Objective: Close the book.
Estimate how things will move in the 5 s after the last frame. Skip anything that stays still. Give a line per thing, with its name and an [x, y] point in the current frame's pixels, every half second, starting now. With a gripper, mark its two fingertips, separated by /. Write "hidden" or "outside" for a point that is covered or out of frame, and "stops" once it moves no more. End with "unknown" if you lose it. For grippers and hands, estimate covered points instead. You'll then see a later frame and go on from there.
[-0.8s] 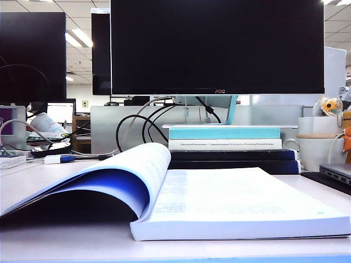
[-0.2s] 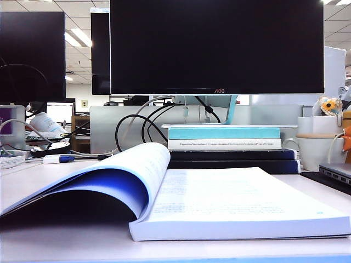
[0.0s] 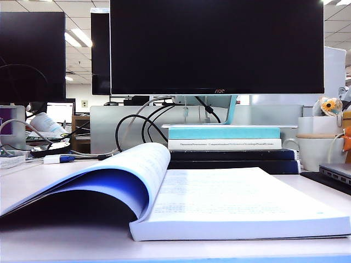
blue paperback book: [170, 197] [170, 197] [170, 197] [170, 197] [170, 197] [170, 197] [170, 197] [170, 197] [176, 195] [208, 193] [235, 188]
left gripper: outside outside outside outside [34, 170]/[31, 175] [36, 157]/[31, 163] [26, 189]/[32, 240] [51, 187]/[61, 234] [68, 171]/[69, 195] [132, 138]/[121, 148] [190, 103]/[183, 111]
right gripper: outside outside outside [276, 28]/[273, 23] [266, 35]/[263, 31] [261, 39]/[257, 34] [259, 53]/[256, 47] [260, 56]/[256, 51] stops

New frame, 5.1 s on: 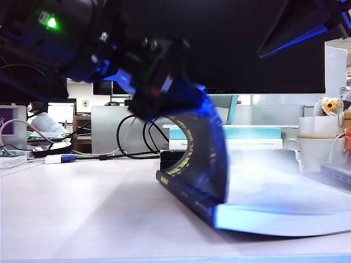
blue paperback book: [241, 185] [242, 190] [254, 203] stops
left gripper: [204, 93]/[201, 102] [206, 62]/[204, 81] [123, 29]/[154, 40] outside outside outside outside outside outside outside outside
right gripper: [261, 57]/[257, 53] [260, 63]/[257, 58] [262, 70]/[259, 66] [285, 38]/[281, 33] outside outside outside outside outside outside outside

